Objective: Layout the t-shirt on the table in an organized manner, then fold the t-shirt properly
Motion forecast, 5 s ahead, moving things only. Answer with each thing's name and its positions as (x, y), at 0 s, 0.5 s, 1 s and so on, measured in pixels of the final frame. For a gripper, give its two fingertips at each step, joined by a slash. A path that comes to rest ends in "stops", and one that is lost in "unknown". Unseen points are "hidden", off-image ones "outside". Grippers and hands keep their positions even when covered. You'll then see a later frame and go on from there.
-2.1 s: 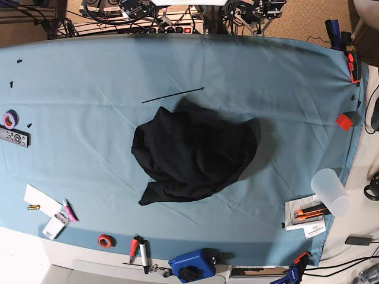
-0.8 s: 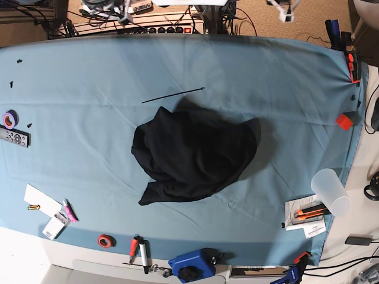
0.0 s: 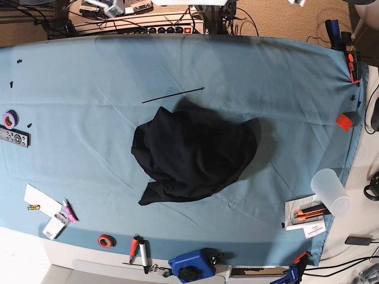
black t-shirt: (192, 155) (192, 155) (192, 155) (192, 155) (188, 157) (178, 162) (151, 161) stops
robot's left gripper: outside (294, 45)/(293, 45) (304, 98)/(291, 93) (311, 126)/(295, 120) stops
robot's right gripper: outside (109, 38)/(109, 39) (103, 59)/(88, 69) (129, 115)/(111, 122) (172, 123)/(157, 129) (146, 172)/(145, 173) (103, 177)/(101, 177) (113, 192)/(112, 192) (103, 230)/(94, 229) (82, 153)/(75, 151) (89, 130)/(81, 128)

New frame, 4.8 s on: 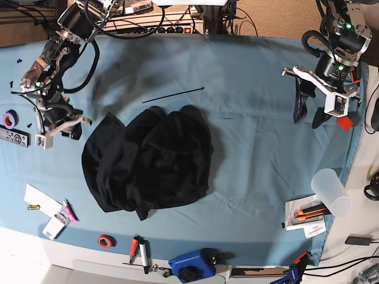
black t-shirt: (150, 162) (150, 162) (151, 164) (145, 171) (137, 172) (135, 172) (136, 184) (145, 194) (156, 197) (171, 187) (174, 186)
robot's left gripper: (311, 127)/(295, 122) (311, 127)/(295, 122) (310, 136)/(294, 131) (232, 126)/(216, 115) (174, 130)/(161, 108) (178, 145)/(173, 138) (226, 225)/(224, 224) (249, 255)/(248, 255) (307, 262)/(305, 262) (307, 234)/(306, 234) (305, 237)/(304, 237)
robot's right gripper: (83, 134)/(75, 132) (105, 133)/(98, 131) (117, 139)/(117, 139) (65, 199)/(64, 199) (50, 186)/(50, 186) (52, 180)/(52, 180) (22, 190)/(21, 190) (40, 190)/(40, 190) (26, 213)/(26, 213) (39, 210)/(38, 210) (53, 223)/(52, 222)

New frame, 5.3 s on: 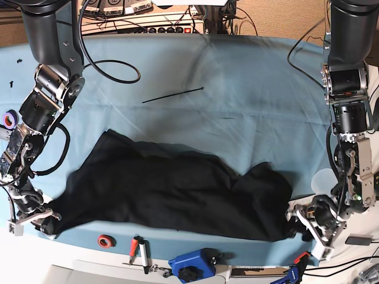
black t-shirt: (172, 191) (171, 189) (171, 188) (171, 188) (171, 188) (172, 189) (174, 193) (179, 201) (175, 197) (177, 184) (171, 206)
robot's left gripper: (301, 242)/(284, 239) (281, 230)/(269, 223) (257, 187)/(249, 173) (259, 189)/(250, 176) (263, 182)/(262, 181) (256, 183)/(255, 183) (256, 183)/(256, 183) (260, 201)/(259, 201) (281, 204)/(280, 204) (275, 153)/(274, 153) (268, 212)/(267, 212)
robot's right gripper: (54, 229)/(48, 227) (51, 232)/(44, 229) (58, 201)/(50, 199) (55, 153)/(49, 150) (71, 133)/(67, 130) (113, 141)/(107, 140) (129, 146)/(128, 146) (77, 205)/(76, 205) (46, 195)/(45, 195) (60, 152)/(59, 152) (28, 199)/(27, 199)

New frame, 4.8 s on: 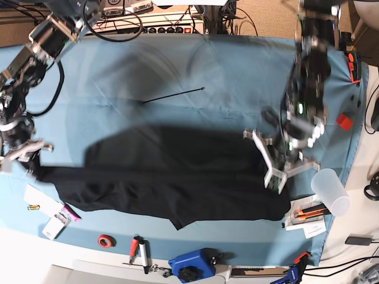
black t-shirt: (176, 193) (163, 224) (246, 247) (258, 233) (253, 228) (249, 215) (252, 185) (258, 159) stops
robot's left gripper: (267, 176)/(266, 175) (277, 268)/(276, 268) outside outside (309, 243)/(308, 243) (267, 177)/(266, 177) (261, 84)/(260, 84) (302, 45)/(301, 44) (300, 45)/(299, 44) (299, 47)/(298, 46) (300, 59)/(299, 58)
robot's right gripper: (43, 171)/(42, 171) (38, 252)/(37, 252) outside (8, 283)/(8, 283) outside (44, 179)/(44, 179) (78, 179)/(77, 179) (125, 169)/(121, 171) (228, 172)/(219, 177) (242, 148)/(235, 153) (237, 155)/(237, 155)

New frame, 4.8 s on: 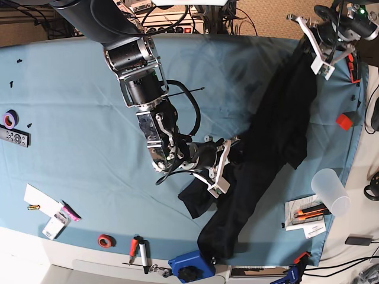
black t-shirt: (258, 157) (258, 157) (258, 157) (258, 157) (256, 159) (250, 162) (248, 164) stops
robot's left gripper: (300, 51)/(299, 51) (300, 59)/(299, 59) (300, 60)/(299, 59) (300, 61)/(299, 60) (300, 61)/(299, 61) (300, 61)/(299, 61) (300, 61)/(299, 61) (298, 62)/(297, 62) (298, 63)/(297, 63) (298, 62)/(297, 62) (298, 67)/(297, 67)
robot's right gripper: (240, 155)/(240, 155) (214, 198)/(213, 198) (205, 182)/(194, 186) (238, 146)/(228, 154) (234, 170)/(234, 170) (179, 200)/(179, 201) (193, 178)/(182, 184) (240, 163)/(232, 171) (239, 200)/(239, 200) (149, 221)/(149, 222) (122, 202)/(122, 202)

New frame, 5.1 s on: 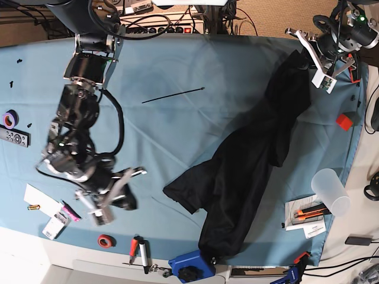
black t-shirt: (246, 163) (247, 162) (250, 161) (230, 163) (199, 166) (195, 161) (194, 160) (193, 157) (193, 158) (193, 158) (189, 156)
robot's left gripper: (298, 68)/(297, 68) (298, 68)/(297, 67) (294, 68)/(293, 68) (293, 74)/(292, 73) (291, 99)/(290, 98) (286, 103)/(285, 102) stops
robot's right gripper: (137, 200)/(137, 200) (226, 173)/(215, 180) (214, 173)/(213, 173) (172, 229)/(171, 229) (99, 192)/(98, 192) (94, 156)/(93, 156) (113, 186)/(111, 187) (107, 219)/(97, 221) (98, 150)/(88, 151) (110, 139)/(101, 139) (91, 153)/(90, 153)

